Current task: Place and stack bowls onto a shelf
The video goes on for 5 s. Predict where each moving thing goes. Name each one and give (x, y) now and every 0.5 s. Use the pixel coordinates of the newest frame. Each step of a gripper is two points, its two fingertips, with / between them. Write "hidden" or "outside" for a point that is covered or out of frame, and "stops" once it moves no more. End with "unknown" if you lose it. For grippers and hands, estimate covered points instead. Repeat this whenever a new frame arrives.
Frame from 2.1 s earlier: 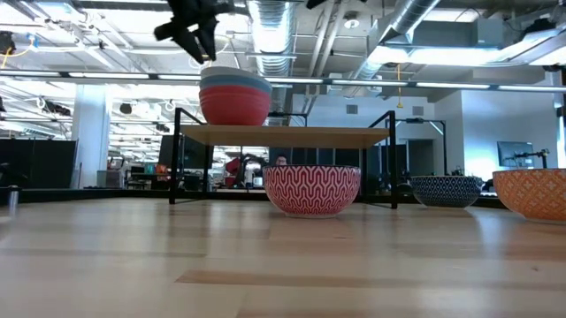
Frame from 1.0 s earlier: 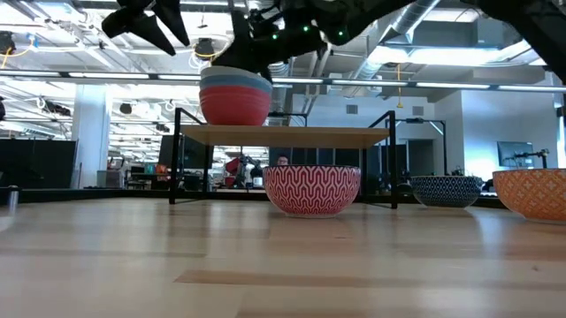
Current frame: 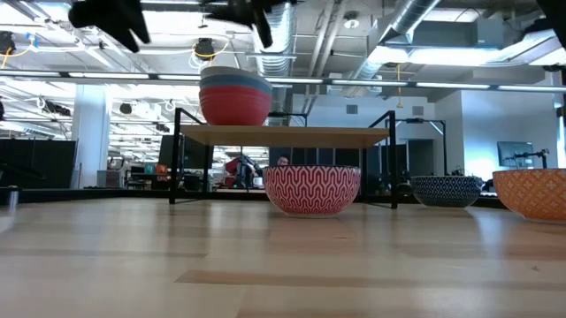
green bowl: hidden hidden hidden hidden hidden hidden hidden hidden (85, 74) (145, 52) (219, 25)
robot's left gripper: (140, 50)/(148, 43) (64, 34)/(55, 12) outside outside outside outside outside outside outside outside outside
robot's right gripper: (197, 0)/(202, 12) outside/(125, 10) (4, 44)/(49, 96) outside outside/(2, 198) outside outside (62, 179)/(65, 180) (160, 94)/(162, 95) (238, 37)/(239, 37) (261, 12)/(262, 12)

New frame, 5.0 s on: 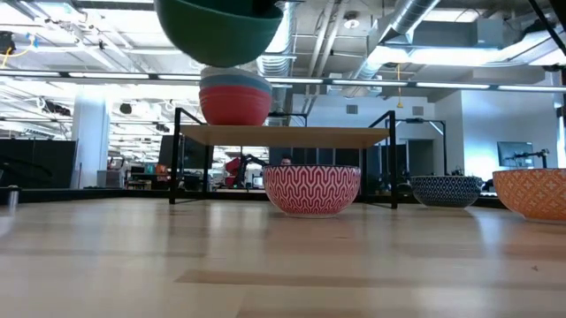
green bowl: (219, 25) (234, 20) (242, 14) (232, 16) (231, 26) (235, 67) (234, 71) (231, 66) (233, 70) (236, 77) (236, 79)
robot's left gripper: outside (202, 6)/outside (222, 10)/(222, 10) (220, 11)/(220, 11) (217, 29)/(217, 29) (220, 81)/(220, 81) (225, 75)/(225, 75) (217, 73)/(217, 73) (217, 79)/(225, 73) (216, 36)/(221, 28) (213, 68)/(217, 60)
robot's right gripper: (261, 12)/(262, 12) outside outside outside outside/(307, 2) (295, 7)/(309, 20) (282, 13)/(294, 27) (240, 25)/(249, 38) (242, 29)/(250, 41) (265, 11)/(271, 25) (258, 57)/(262, 69)

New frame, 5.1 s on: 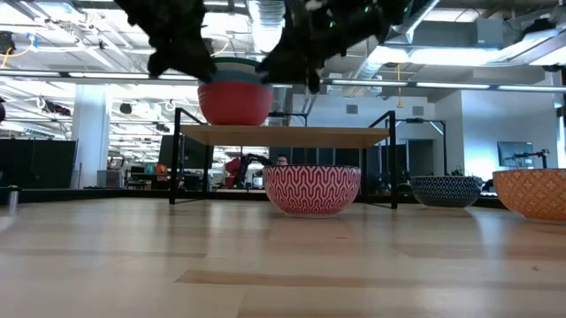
red and white patterned bowl: (312, 190) (312, 190) (312, 190) (312, 190) (312, 190) (312, 190) (312, 190) (312, 190) (314, 190) (320, 190) (332, 171)
robot's left gripper: (210, 80)/(215, 73) (214, 106)/(219, 103) (213, 109)/(218, 106) (205, 89)/(211, 85) (218, 44)/(225, 37) (253, 18)/(260, 7) (243, 11)/outside (237, 31)/(246, 8) (229, 61)/(242, 42) (216, 112)/(231, 98) (225, 113)/(241, 99)
robot's right gripper: (256, 70)/(261, 81) (261, 89)/(267, 97) (263, 97)/(268, 104) (275, 83)/(279, 92) (306, 21)/(306, 36) outside (378, 35)/(389, 51) (533, 72)/(543, 80) (364, 142)/(380, 151) (341, 179)/(357, 187) (356, 189)/(362, 192)

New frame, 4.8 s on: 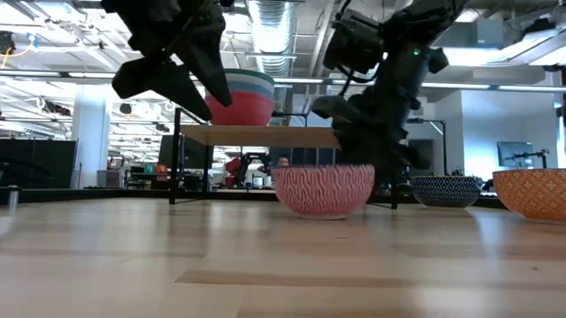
red and white patterned bowl: (323, 190) (337, 130) (345, 62) (343, 65) (338, 85) (340, 101) (339, 115) (332, 116) stops
robot's left gripper: (213, 117)/(229, 105) (228, 104)/(243, 90) outside (207, 11)/outside (226, 33)/(236, 15) (249, 22)/(259, 5) (259, 29)/(269, 15) (260, 32)/(270, 18) (256, 21)/(266, 5) (252, 14)/outside (238, 19)/(248, 1)
robot's right gripper: (343, 193)/(355, 198) (366, 175)/(368, 176) (363, 104)/(365, 107) (345, 73)/(347, 75) (351, 90)/(352, 91) (349, 92)/(351, 92) (348, 116)/(350, 117) (338, 110)/(344, 114) (374, 86)/(383, 90) (440, 145)/(453, 147) (454, 180)/(466, 179)

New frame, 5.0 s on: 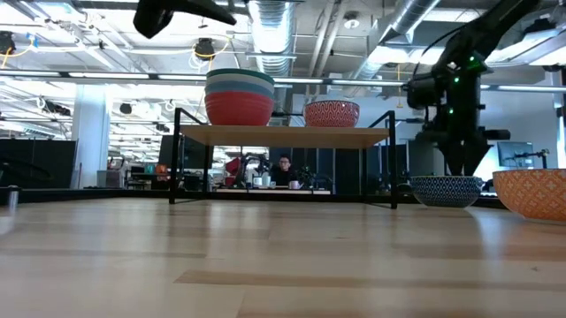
navy patterned bowl with yellow inside: (447, 191) (441, 191) (436, 179) (453, 164) (463, 143) (433, 121) (385, 93) (336, 64) (300, 46) (275, 133) (238, 178)
robot's left gripper: (238, 19)/(248, 1) (228, 27)/(238, 9) (217, 46)/(227, 31) (222, 55)/(231, 41) (223, 46)/(230, 29) (212, 31)/(219, 11) (244, 16)/outside (251, 49)/(264, 19) (255, 68)/(270, 47) (227, 146)/(244, 136) (184, 193)/(191, 191)
robot's right gripper: (454, 180)/(466, 179) (459, 200)/(464, 199) (458, 180)/(460, 180) (474, 168)/(477, 168) (484, 160)/(486, 160) (449, 145)/(451, 146) (379, 132)/(382, 134) (336, 83)/(339, 85) (326, 66)/(328, 68) (312, 137)/(316, 138) (279, 192)/(284, 193)

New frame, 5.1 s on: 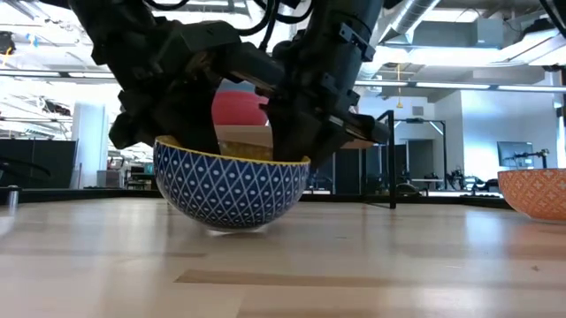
navy patterned bowl with yellow inside: (231, 184) (203, 184) (190, 185) (241, 131) (311, 56) (319, 73) (326, 91) (329, 100) (327, 92) (327, 105) (327, 104)
robot's left gripper: (183, 194)/(188, 193) (174, 202)/(176, 201) (170, 201)/(170, 201) (231, 132)/(231, 132) (294, 61)/(294, 61) (310, 84)/(310, 84) (311, 98)/(311, 98) (311, 100)/(314, 99) (311, 84)/(316, 82) (309, 98)/(313, 97) (299, 95)/(304, 95)
robot's right gripper: (279, 192)/(285, 194) (326, 150)/(340, 155) (329, 52)/(341, 64) outside outside outside outside/(408, 4) outside/(407, 7) (395, 2)/(406, 12) stops

